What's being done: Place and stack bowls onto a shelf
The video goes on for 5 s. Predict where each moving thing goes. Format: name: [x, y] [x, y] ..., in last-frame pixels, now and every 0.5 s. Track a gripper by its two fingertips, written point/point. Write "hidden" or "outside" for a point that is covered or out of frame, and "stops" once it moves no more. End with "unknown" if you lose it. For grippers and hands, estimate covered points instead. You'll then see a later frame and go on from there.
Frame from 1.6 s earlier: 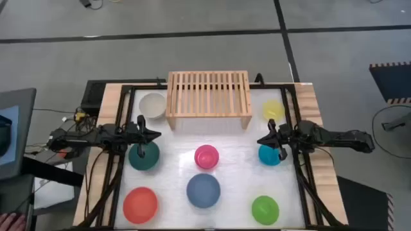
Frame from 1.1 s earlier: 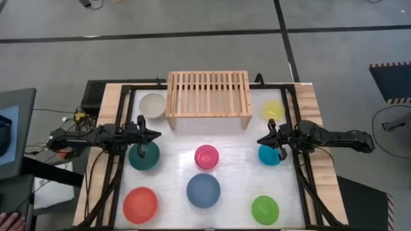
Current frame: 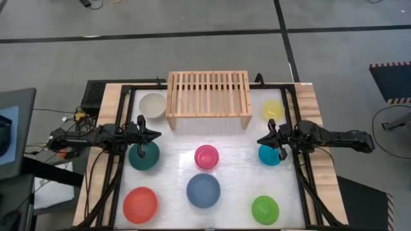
robot's left gripper: [162, 135]/[162, 135] [162, 135]/[162, 135] [161, 127]/[161, 127] [157, 120]/[157, 120] [155, 109]/[155, 109] [137, 87]/[144, 88] [141, 91]/[148, 92] [142, 91]/[149, 92] [142, 89]/[149, 90] [147, 83]/[154, 84] [147, 83]/[154, 85]
robot's right gripper: [257, 143]/[257, 142] [257, 143]/[257, 142] [257, 143]/[257, 142] [258, 132]/[258, 132] [262, 112]/[262, 112] [262, 108]/[263, 106] [260, 97]/[262, 96] [262, 92]/[267, 92] [267, 103]/[274, 105] [276, 112]/[283, 113] [280, 114]/[284, 115]

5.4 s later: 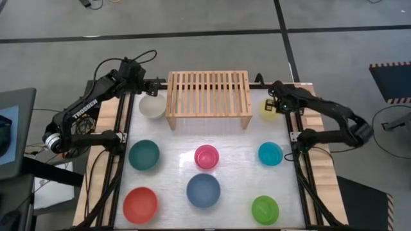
yellow translucent bowl: [270, 109] [270, 76] [244, 82] [234, 91] stops
pink translucent bowl: [207, 157] [207, 157] [207, 157] [207, 157] [207, 157] [207, 157] [207, 157] [207, 157] [207, 157] [209, 154] [212, 149]
robot's left gripper: [148, 85]/[155, 87] [156, 88]/[162, 90] [160, 92]/[166, 95] [163, 96]/[169, 99] [168, 103]/[173, 108] [178, 124]/[182, 129] [200, 146]/[203, 149] [196, 149]/[201, 152] [196, 146]/[200, 150] [196, 150]/[198, 151] [202, 148]/[202, 148]
robot's right gripper: [280, 110]/[280, 110] [278, 80]/[279, 80] [252, 80]/[253, 80] [243, 89]/[244, 89] [246, 82]/[250, 82] [257, 81]/[263, 79] [267, 98]/[271, 94] [270, 112]/[275, 108] [268, 121]/[273, 117] stops

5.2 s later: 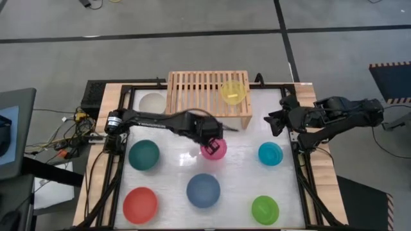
pink translucent bowl: [214, 148] [227, 112] [233, 90] [231, 81] [234, 87] [238, 84] [239, 85] [234, 90] stops
robot's left gripper: [207, 136]/[207, 136] [215, 102]/[215, 102] [221, 79]/[221, 79] [220, 74]/[220, 74] [226, 78]/[230, 84] [206, 71]/[214, 81] [194, 83]/[203, 91] [193, 86]/[201, 94] stops
robot's right gripper: [263, 119]/[268, 116] [252, 111]/[256, 106] [239, 91]/[244, 80] [239, 79]/[243, 73] [242, 75]/[242, 74] [244, 73]/[244, 73] [245, 79]/[245, 79] [237, 84]/[239, 81] [241, 78]/[246, 73] [243, 82]/[247, 78] [236, 75]/[239, 72]

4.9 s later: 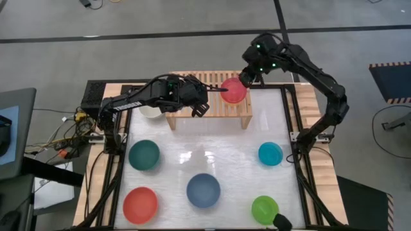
robot's left gripper: [191, 88]/[199, 95] [189, 89]/[197, 97] [189, 89]/[198, 96] [190, 89]/[198, 97] [192, 99]/[200, 107] [205, 120]/[211, 126] [211, 122]/[217, 128] [214, 132]/[220, 138] [217, 141]/[223, 146] [227, 143]/[232, 150] [227, 144]/[231, 151]
robot's right gripper: [238, 76]/[242, 72] [241, 76]/[241, 76] [241, 86]/[241, 86] [242, 85]/[242, 84] [247, 95]/[247, 95] [254, 121]/[255, 119] [259, 130]/[259, 128] [269, 138]/[270, 136] [274, 155]/[277, 151] [274, 147]/[278, 144] [274, 143]/[278, 140]

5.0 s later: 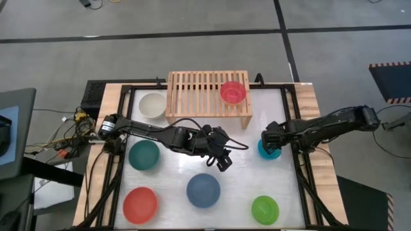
cyan translucent bowl: [270, 148] [258, 145] [245, 131] [235, 124] [233, 120] [233, 117] [232, 100] [230, 76] [231, 87] [232, 91] [232, 92]
robot's left gripper: [227, 144]/[231, 151] [223, 140]/[228, 146] [224, 130]/[229, 136] [220, 115]/[226, 121] [221, 114]/[224, 117] [223, 116]/[223, 116] [225, 94]/[225, 94] [221, 72]/[221, 72] [223, 82]/[223, 82] [223, 84]/[224, 85] [222, 77]/[229, 81]
robot's right gripper: [274, 143]/[278, 140] [266, 140]/[266, 139] [252, 122]/[252, 122] [243, 114]/[244, 114] [243, 111]/[244, 111] [243, 117]/[245, 114] [261, 102]/[270, 95] [265, 105]/[272, 98] [263, 107]/[270, 100] [262, 112]/[268, 105] [262, 112]/[269, 105]

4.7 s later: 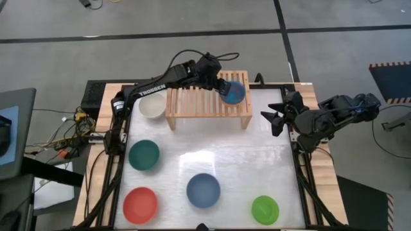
lime green translucent bowl: [265, 210] [265, 210] [265, 210] [264, 215] [262, 222] [261, 223] [260, 224] [262, 220] [259, 198] [248, 144] [238, 97]
robot's left gripper: [221, 83]/[225, 85] [222, 76]/[229, 81] [212, 103]/[216, 111] [202, 109]/[207, 116] [191, 108]/[196, 114] [189, 110]/[193, 117] [187, 111]/[192, 118] [188, 112]/[192, 119] [189, 112]/[193, 119] [190, 110]/[195, 117] [192, 105]/[198, 111]
robot's right gripper: [261, 112]/[268, 105] [262, 111]/[269, 104] [264, 169]/[268, 160] [268, 198]/[271, 188] [269, 201]/[271, 193] [267, 214]/[267, 205] [266, 219]/[266, 209] [261, 212]/[261, 205] [262, 193]/[262, 192] [253, 138]/[253, 138] [250, 79]/[250, 79]

